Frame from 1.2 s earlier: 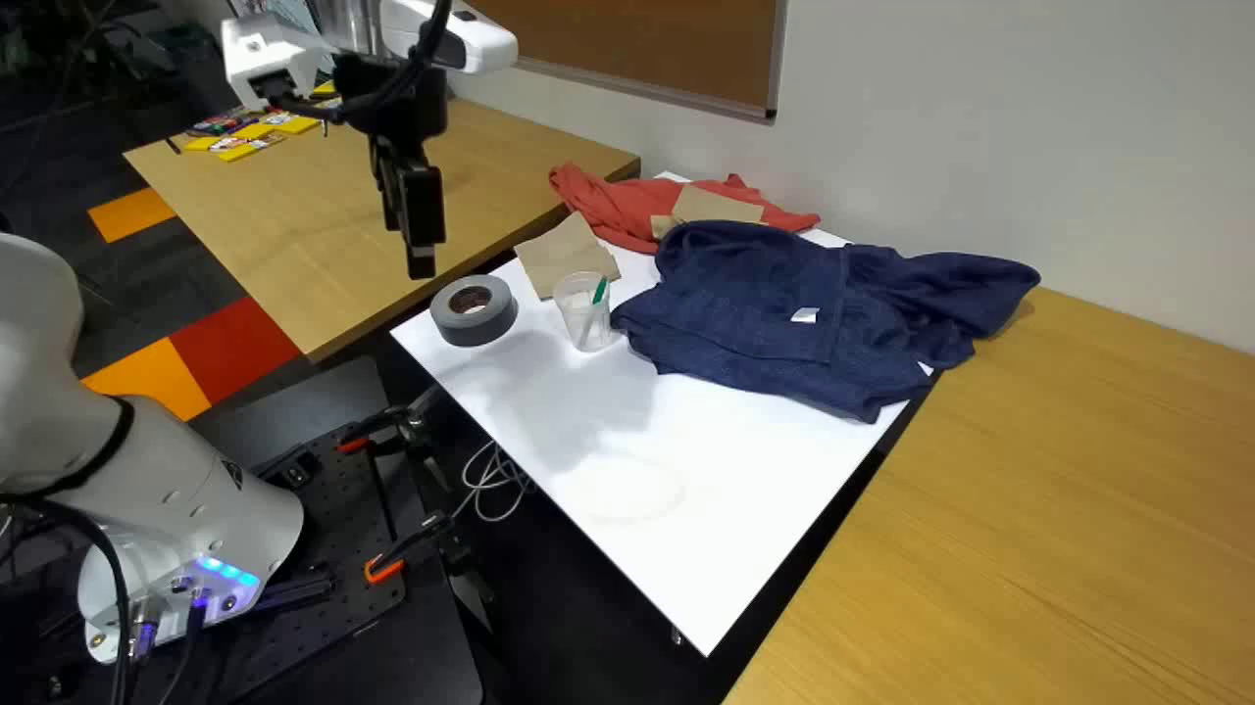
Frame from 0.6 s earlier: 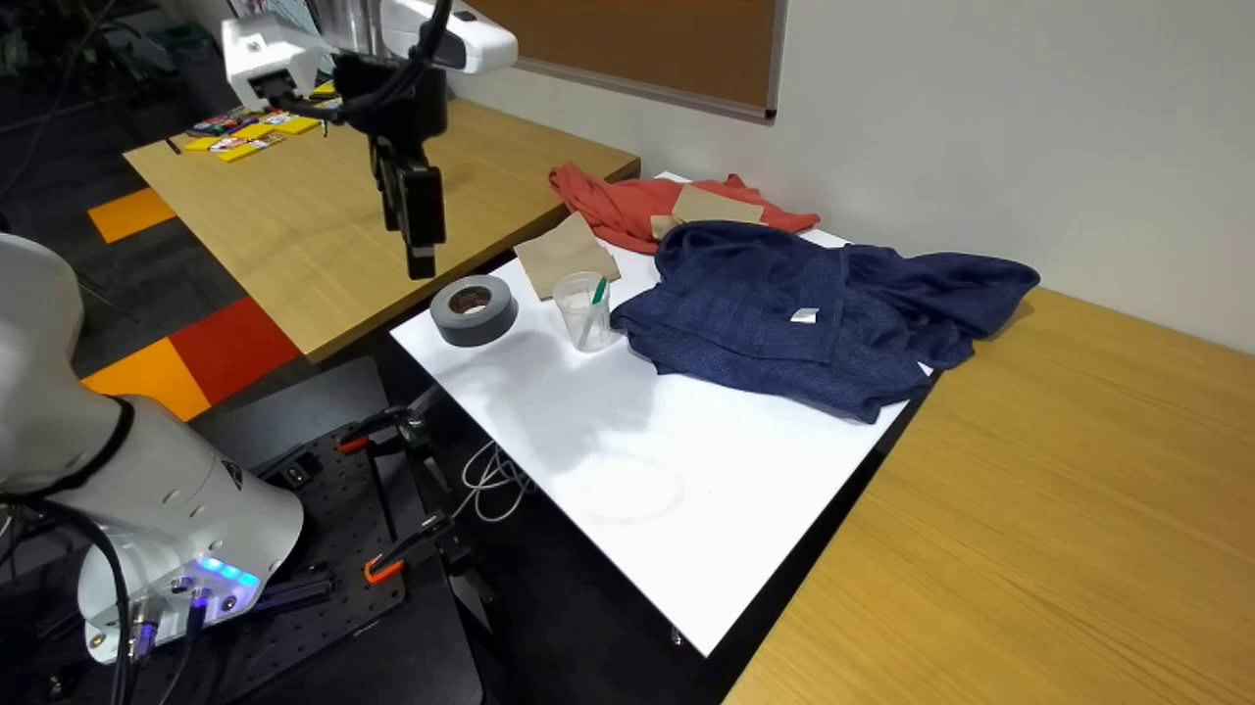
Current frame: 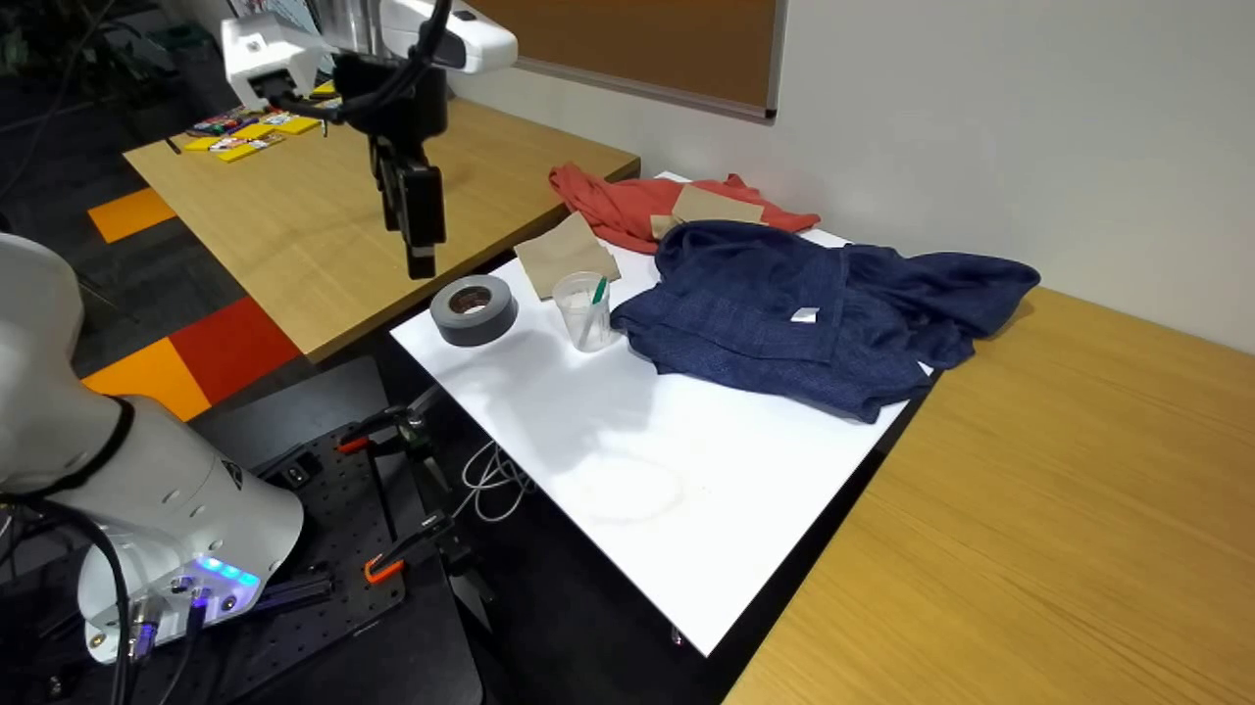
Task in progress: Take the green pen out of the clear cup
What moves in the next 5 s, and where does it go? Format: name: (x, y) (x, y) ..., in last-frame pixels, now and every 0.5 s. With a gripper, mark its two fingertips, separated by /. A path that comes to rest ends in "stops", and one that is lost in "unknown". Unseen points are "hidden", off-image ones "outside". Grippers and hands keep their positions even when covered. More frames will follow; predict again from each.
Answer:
gripper: (426, 274)/(401, 230) (427, 273)/(402, 230) (477, 247)/(445, 215) (525, 271)/(491, 242) (544, 280)/(511, 254) (552, 269)/(524, 243) (585, 277)/(558, 251) (603, 292)/(579, 268) (598, 291)/(588, 281) (601, 294)/(589, 283) (599, 294)/(595, 290)

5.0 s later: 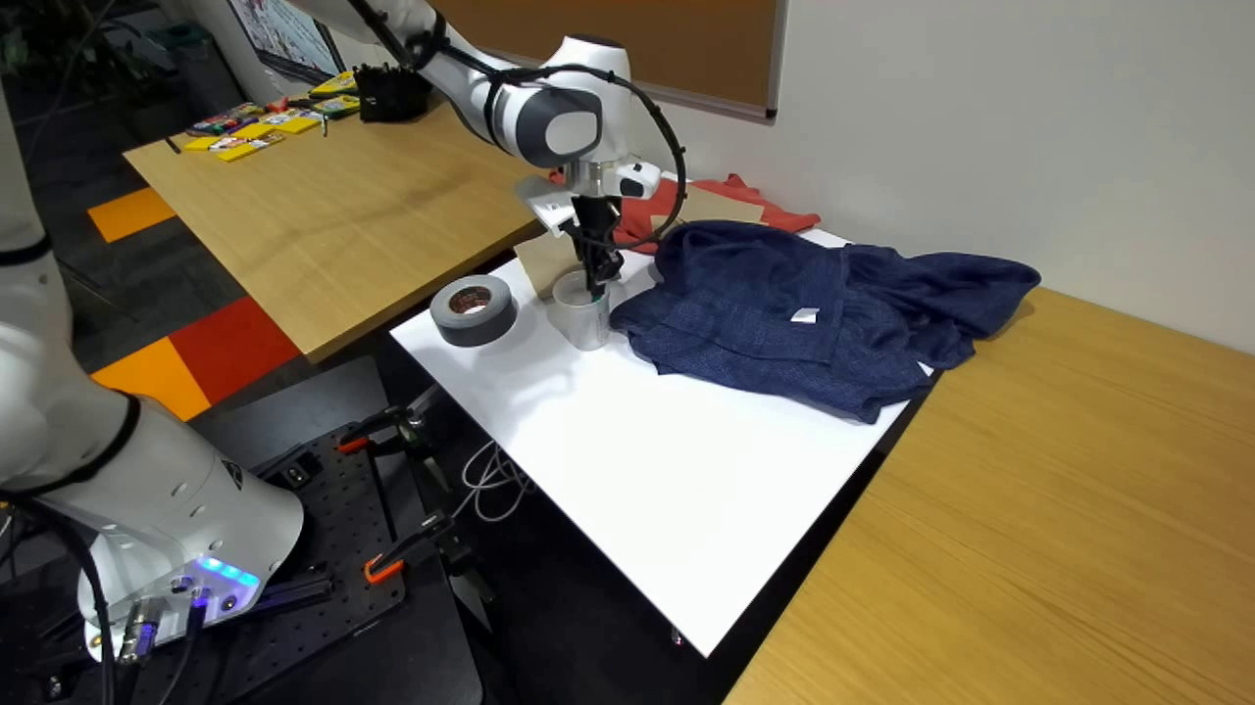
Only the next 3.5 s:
green pen: (592, 311) (583, 308) (558, 266) (564, 266) (575, 273) (572, 317) (582, 366) (596, 400)
gripper: (599, 294)/(595, 290) (591, 290)/(587, 285) (563, 246)/(560, 242) (550, 201)/(548, 196) (577, 245)/(577, 238) (578, 310)/(580, 303) (576, 329)/(579, 322) (580, 337)/(592, 308)

